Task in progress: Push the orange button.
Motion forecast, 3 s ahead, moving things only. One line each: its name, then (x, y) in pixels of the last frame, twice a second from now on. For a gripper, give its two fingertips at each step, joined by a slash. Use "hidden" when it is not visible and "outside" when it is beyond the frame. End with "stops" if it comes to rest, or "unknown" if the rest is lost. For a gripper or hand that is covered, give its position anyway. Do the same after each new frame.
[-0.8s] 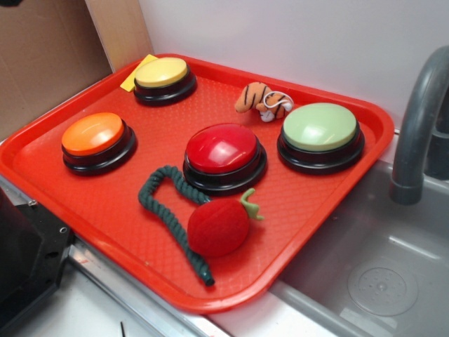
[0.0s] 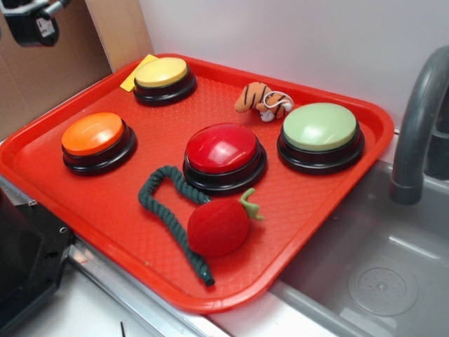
robot's right gripper: (2, 47)/(49, 47) (25, 92)/(75, 88) (73, 120)/(114, 123) (76, 128)/(115, 132) (67, 118)/(107, 122) (53, 97)/(94, 100) (43, 84)/(85, 87)

